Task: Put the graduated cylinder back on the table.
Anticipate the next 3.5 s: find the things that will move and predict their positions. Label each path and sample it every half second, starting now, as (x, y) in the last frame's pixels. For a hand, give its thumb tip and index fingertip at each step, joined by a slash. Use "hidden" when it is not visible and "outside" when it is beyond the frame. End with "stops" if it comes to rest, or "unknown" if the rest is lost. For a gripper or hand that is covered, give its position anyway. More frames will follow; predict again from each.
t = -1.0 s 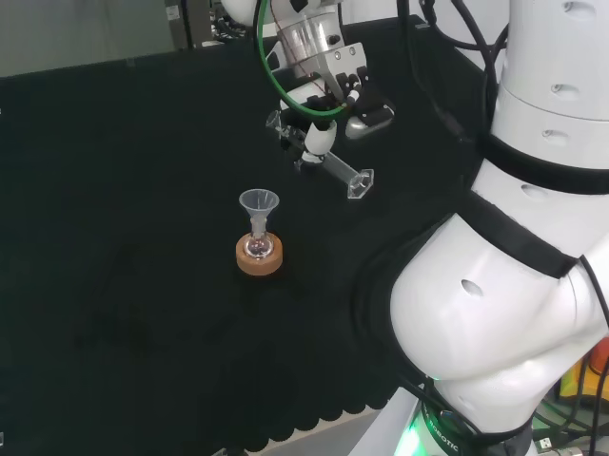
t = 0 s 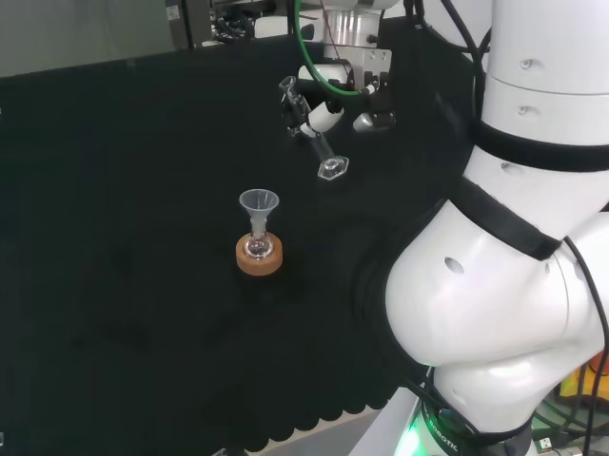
clear graduated cylinder: (311, 128) (308, 116) (305, 115) (305, 120) (305, 123) (305, 126) stops
robot hand: (294, 132)/(286, 104) (291, 120)/(287, 93) (290, 118)/(288, 93) (290, 123)/(289, 97) (291, 125)/(289, 100) (291, 127)/(289, 104) (292, 119)/(282, 100) (297, 103)/(285, 75)

